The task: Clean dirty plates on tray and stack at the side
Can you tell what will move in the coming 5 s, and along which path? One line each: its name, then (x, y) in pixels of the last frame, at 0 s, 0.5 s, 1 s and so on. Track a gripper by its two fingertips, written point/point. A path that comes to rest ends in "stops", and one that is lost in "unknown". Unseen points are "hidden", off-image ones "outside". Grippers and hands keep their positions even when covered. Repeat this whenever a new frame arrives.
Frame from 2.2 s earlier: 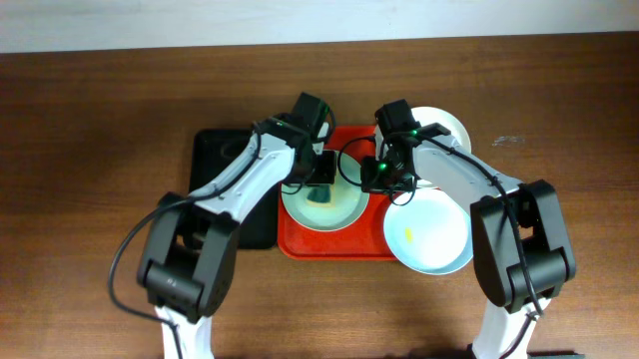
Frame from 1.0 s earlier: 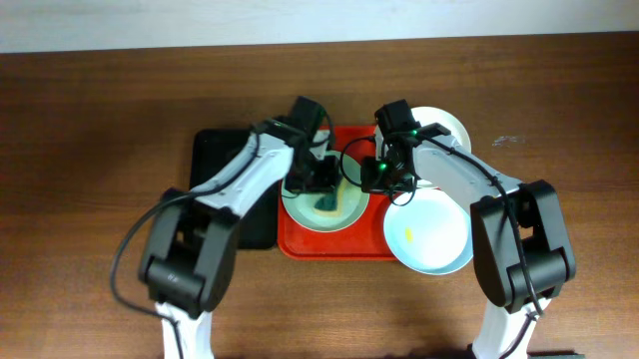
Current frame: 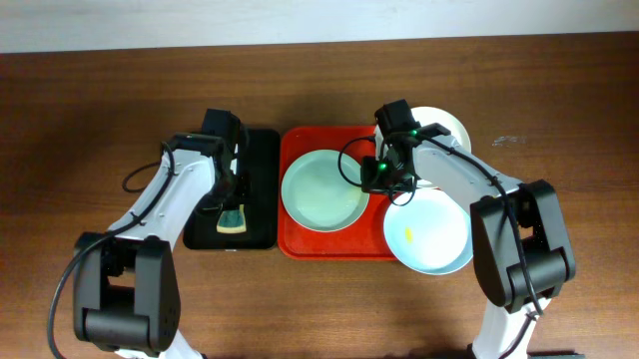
pale green plate: (324, 190) (324, 190) (324, 190) (324, 190) (325, 189) (327, 186) (326, 177) (302, 156) (255, 126) (245, 106) (236, 85)
robot's left gripper: (232, 205)/(232, 205) (214, 161)/(234, 158) (117, 168)/(172, 144) (114, 174)/(170, 149) stops
robot's right gripper: (367, 189)/(367, 189) (362, 187)/(372, 188) (364, 183)/(369, 184) (366, 182)/(366, 182) (366, 183)/(366, 183) (369, 183)/(369, 183) (370, 173)/(370, 173) (356, 145)/(356, 145) (296, 122)/(296, 122) (257, 85)/(258, 85) (250, 65)/(250, 65)

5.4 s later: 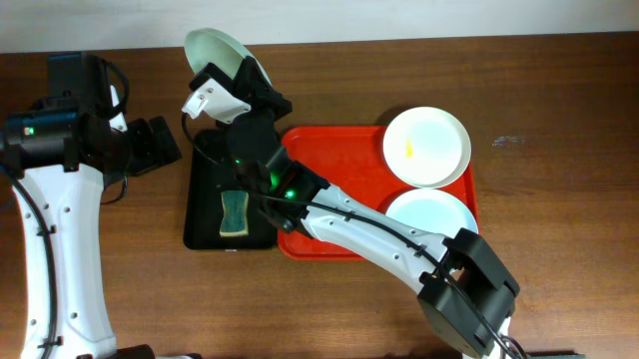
pale green plate: (229, 68) (231, 63) (264, 100) (448, 107) (520, 181) stops
light blue plate: (430, 231) (430, 231) (430, 231) (430, 232) (430, 235) (430, 235) (430, 235) (422, 238) (395, 230) (343, 206) (332, 202)
white plate: (427, 147) (427, 147) (427, 147) (424, 147) (411, 151) stops
robot's right gripper: (250, 60)/(250, 60) (257, 58)/(257, 58) (309, 84)/(309, 84) (532, 107)/(532, 107) (567, 150)/(587, 166) (513, 226)/(534, 244) (465, 252)/(480, 258) (460, 251)/(467, 253) (438, 249)/(438, 249) (374, 219)/(375, 219) (369, 213)/(384, 220)

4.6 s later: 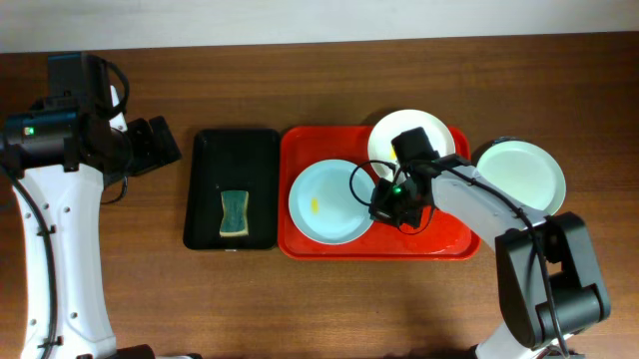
robot's left gripper: (114, 174)/(170, 149) (115, 174)/(170, 149) (114, 174)/(170, 149) (114, 174)/(170, 149) (114, 174)/(170, 149) (114, 174)/(170, 149) (114, 174)/(170, 149) (114, 174)/(170, 149) (111, 147)/(165, 122) (125, 161)/(173, 139) (183, 204)/(226, 192)
robot's right gripper: (373, 218)/(373, 218) (370, 205)/(389, 212) (404, 168)/(443, 168) (405, 167)/(452, 167) (405, 167)/(452, 166) (405, 167)/(452, 166) (405, 167)/(452, 166) (405, 167)/(452, 166) (396, 169)/(443, 170) (374, 184)/(391, 185) (367, 195)/(384, 195)

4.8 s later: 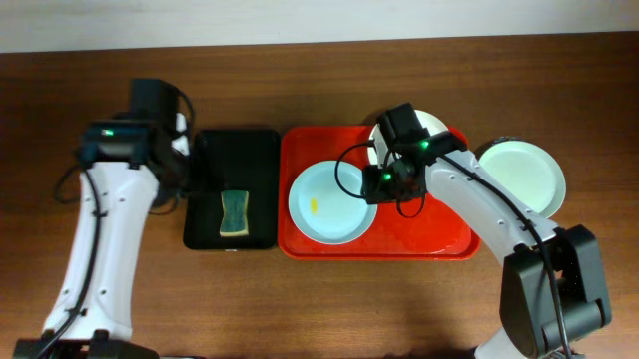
green and yellow sponge: (235, 212) (235, 212) (235, 212) (235, 212) (235, 212) (235, 212) (235, 212) (236, 214) (234, 211) hidden (227, 158)
robot's left gripper: (174, 192)/(217, 178) (183, 204)/(226, 193) (186, 203)/(224, 193) (216, 206)/(238, 203) (228, 209)/(244, 208) (225, 207)/(239, 206) (228, 214)/(239, 213) (235, 215)/(236, 215) (218, 166)/(218, 166) (207, 152)/(207, 152) (226, 163)/(226, 163)
robot's right gripper: (363, 195)/(380, 194) (371, 197)/(380, 197) (373, 200)/(375, 200) (374, 201)/(375, 201) (373, 200)/(375, 200) (373, 200)/(375, 200) (373, 200)/(375, 200) (365, 200)/(383, 201) (371, 205)/(375, 205) (363, 203)/(379, 205) (369, 206)/(369, 206)

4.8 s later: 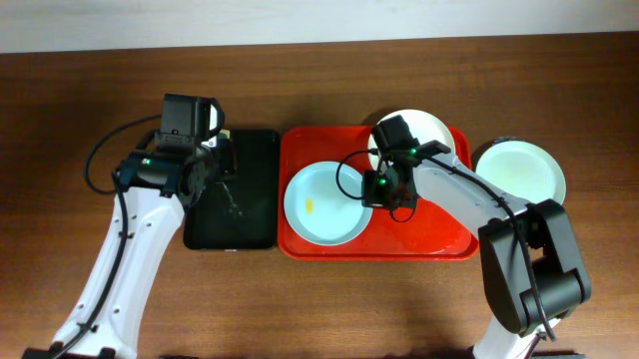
green and yellow sponge: (218, 154) (240, 164) (269, 177) (299, 190) (307, 200) (307, 190) (304, 187) (311, 203) (320, 203) (310, 196) (318, 208)
robot's left gripper: (215, 157)/(215, 157) (239, 164)/(239, 164) (261, 167)/(261, 167) (300, 185)/(300, 185) (306, 200)/(306, 200) (321, 198)/(321, 198) (309, 182)/(309, 182) (311, 198)/(311, 198) (325, 200)/(325, 200) (308, 188)/(308, 188) (327, 203)/(327, 203)

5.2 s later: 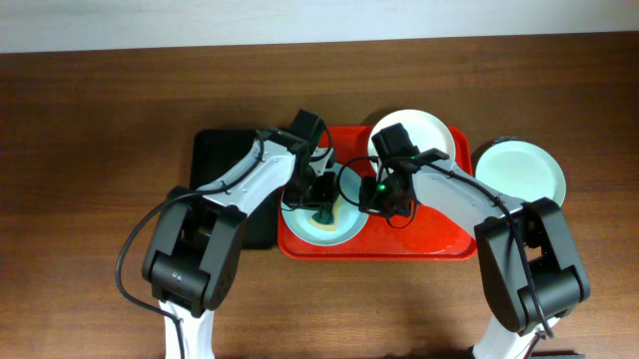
green and yellow sponge: (326, 212) (320, 209) (315, 205) (312, 203) (310, 201) (313, 202) (320, 207) (327, 212) (320, 203) (310, 193) (325, 213)
robot's left gripper: (330, 207)/(330, 207) (318, 170)/(318, 170) (308, 194)/(308, 194) (324, 191)/(324, 191) (310, 192)/(310, 192) (326, 207)/(326, 207) (312, 191)/(312, 191) (318, 202)/(318, 202) (313, 186)/(313, 186) (306, 195)/(306, 195) (329, 212)/(329, 212)

